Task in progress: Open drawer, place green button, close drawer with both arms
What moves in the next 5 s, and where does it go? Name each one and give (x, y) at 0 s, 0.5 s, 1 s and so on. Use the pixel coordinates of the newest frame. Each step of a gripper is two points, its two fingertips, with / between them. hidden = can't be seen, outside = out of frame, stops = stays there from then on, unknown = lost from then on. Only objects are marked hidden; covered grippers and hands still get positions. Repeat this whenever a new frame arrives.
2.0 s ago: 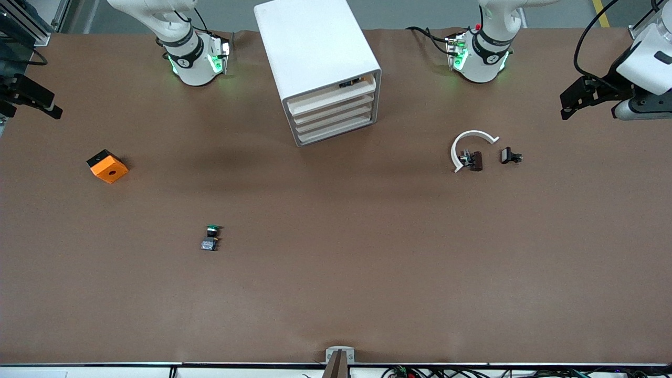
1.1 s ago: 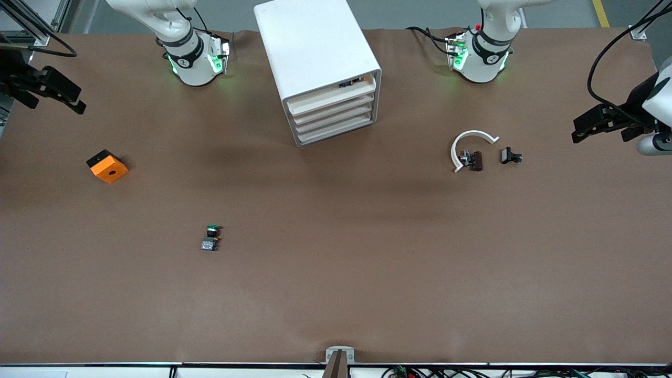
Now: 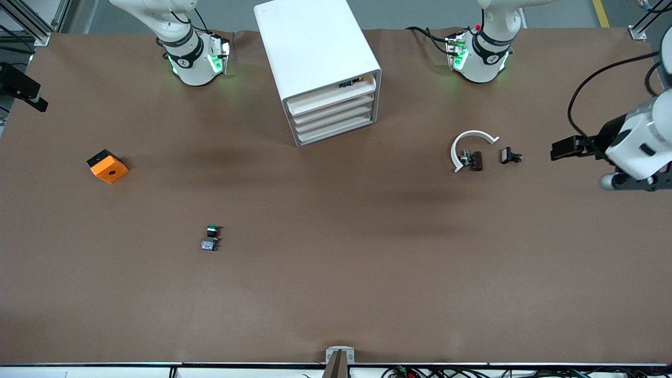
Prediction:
robot's left gripper: (553, 156)/(594, 155) (489, 186)/(524, 186) (412, 189)/(441, 176) (372, 174)/(392, 153) (363, 165)/(377, 141) (368, 151)/(377, 129) (351, 140)/(357, 118) (343, 137)/(347, 117) (335, 125)/(335, 112) (334, 116)/(333, 114) (337, 124)/(336, 122)
robot's right gripper: outside/(44, 108) (3, 109)/(49, 109) (6, 109)/(53, 109) (10, 114)/(56, 114) (47, 152)/(86, 152) (88, 171)/(126, 171) (136, 210)/(170, 213) (171, 242)/(200, 247) (180, 244)/(207, 251) (184, 245)/(211, 252) (189, 242)/(215, 248)

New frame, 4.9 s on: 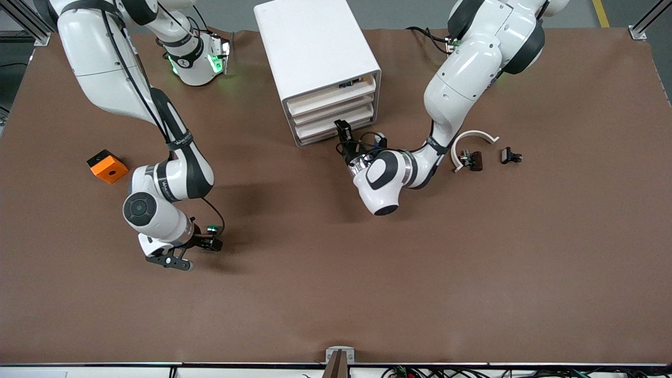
green button: (211, 238) (211, 238) (210, 238) (218, 227) (246, 201) (298, 170) (335, 143) (354, 134) (360, 137) stops
white drawer: (329, 104) (334, 119) (339, 133) stops
robot's left gripper: (336, 122)/(335, 119) (343, 139)/(343, 136) (346, 155)/(345, 151) (355, 188)/(355, 167) (403, 217)/(410, 186) (454, 216)/(476, 187) (500, 206)/(535, 187) (546, 184)/(590, 176) (570, 145)/(616, 138) (575, 127)/(622, 123) (572, 127)/(618, 123)
robot's right gripper: (188, 242)/(215, 248) (194, 242)/(215, 247) (200, 243)/(211, 246) (205, 235)/(216, 240) (235, 203)/(246, 211) (289, 167)/(297, 178) (324, 138)/(330, 149) (348, 131)/(353, 142) stops

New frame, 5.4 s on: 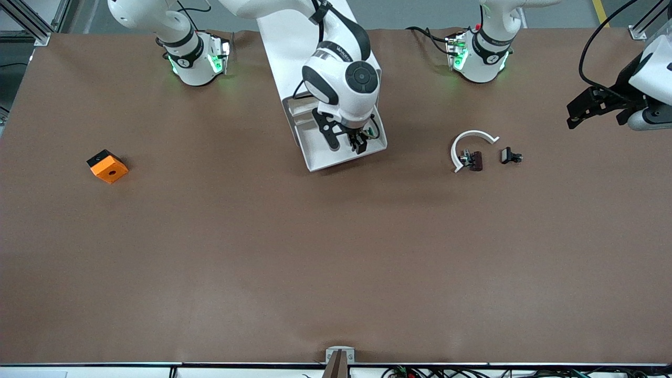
white drawer: (340, 134) (340, 134) (340, 134) (340, 134) (340, 134) (340, 134) (340, 134) (340, 133) (335, 121) (330, 108) (328, 102)
robot's left gripper: (571, 125)/(616, 121) (568, 125)/(614, 121) (562, 124)/(608, 121) (534, 145)/(577, 144) (453, 178)/(487, 177) (390, 182)/(420, 179) (373, 176)/(400, 174) (352, 165)/(379, 162) (338, 154)/(365, 150) (327, 139)/(353, 136) (322, 128)/(348, 125)
robot's right gripper: (340, 124)/(354, 148) (300, 135)/(323, 158) (227, 162)/(260, 176) (142, 179)/(181, 180) (59, 176)/(100, 173) (48, 175)/(89, 173) (27, 173)/(69, 173) (1, 152)/(48, 152) (9, 132)/(55, 131) (9, 119)/(56, 117) (12, 114)/(58, 113)

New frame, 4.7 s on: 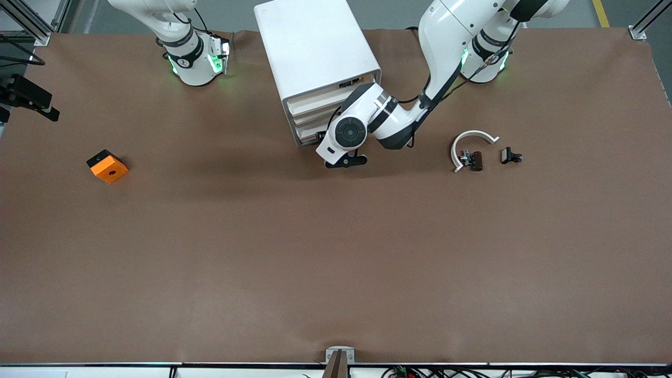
robot's left gripper: (325, 135)/(351, 132) (322, 128)/(347, 125) (334, 164)/(360, 156) (405, 212)/(434, 200) (466, 222)/(499, 211) (520, 195)/(561, 189) (562, 135)/(610, 131) (563, 108)/(610, 105) (559, 98)/(606, 94) (560, 101)/(606, 97) (549, 115)/(596, 112)
robot's right gripper: (9, 118)/(56, 117) (13, 111)/(59, 110) stops

